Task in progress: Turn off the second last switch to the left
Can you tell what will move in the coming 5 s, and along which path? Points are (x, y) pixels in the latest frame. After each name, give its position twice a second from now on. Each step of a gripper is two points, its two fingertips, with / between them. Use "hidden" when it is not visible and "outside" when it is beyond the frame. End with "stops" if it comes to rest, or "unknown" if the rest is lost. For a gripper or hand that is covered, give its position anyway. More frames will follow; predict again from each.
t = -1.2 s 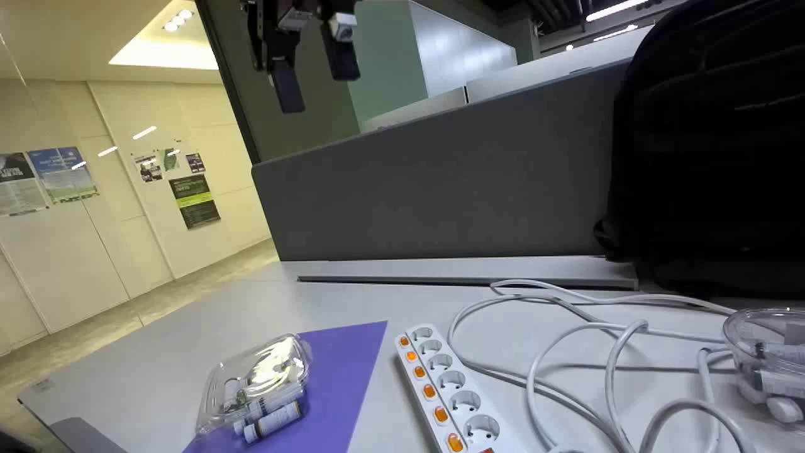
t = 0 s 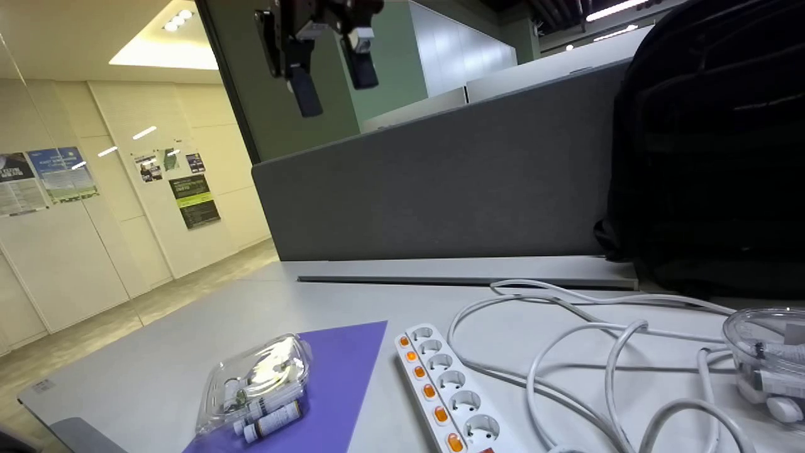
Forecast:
gripper: (370, 88)/(318, 114) (397, 181)/(350, 190) (392, 262)/(355, 259) (394, 301)/(381, 297) (390, 306)/(390, 306) (394, 314)/(394, 314) (401, 338)/(400, 338) (404, 355)/(403, 354) stops

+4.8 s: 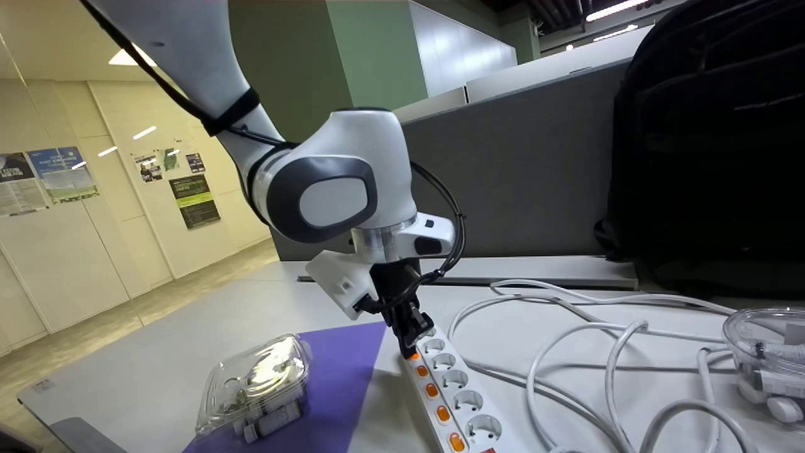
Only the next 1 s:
gripper: (410, 354)/(410, 354) (406, 359)/(405, 358) (418, 371)/(418, 370)

